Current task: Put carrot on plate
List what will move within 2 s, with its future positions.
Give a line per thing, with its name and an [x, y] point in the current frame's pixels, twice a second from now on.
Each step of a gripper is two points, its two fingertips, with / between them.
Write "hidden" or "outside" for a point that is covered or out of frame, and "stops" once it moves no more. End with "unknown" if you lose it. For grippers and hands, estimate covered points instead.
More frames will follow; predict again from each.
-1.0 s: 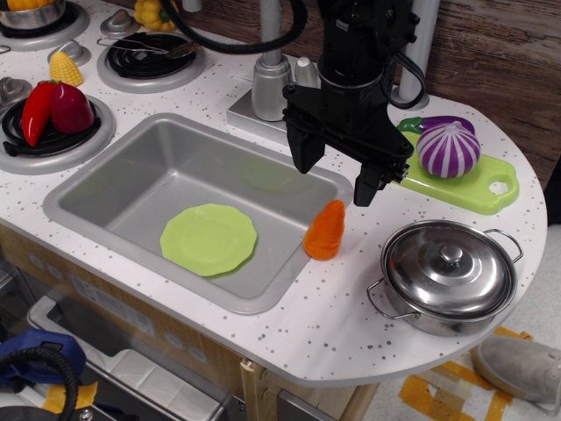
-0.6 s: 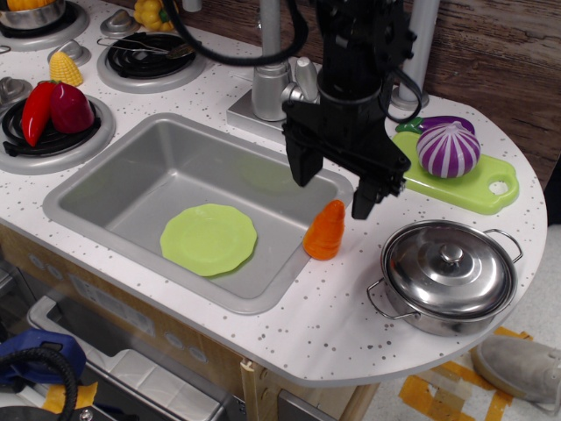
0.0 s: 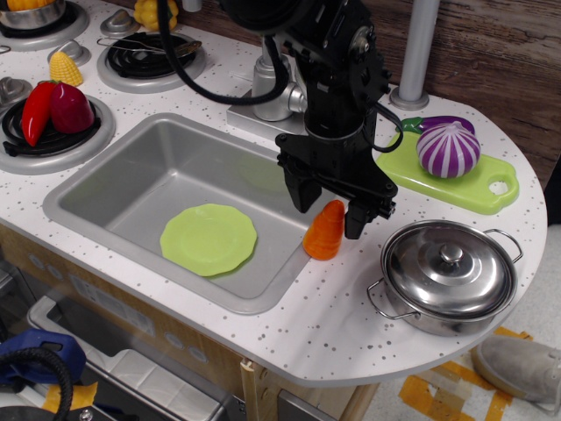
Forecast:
orange toy carrot: [325, 232] [313, 224] [258, 196] [207, 189] [197, 213]
black robot gripper: [302, 211]/[352, 238] [301, 211]/[331, 226] [246, 182]/[273, 200] [195, 176]/[218, 195] [182, 202]/[202, 219]

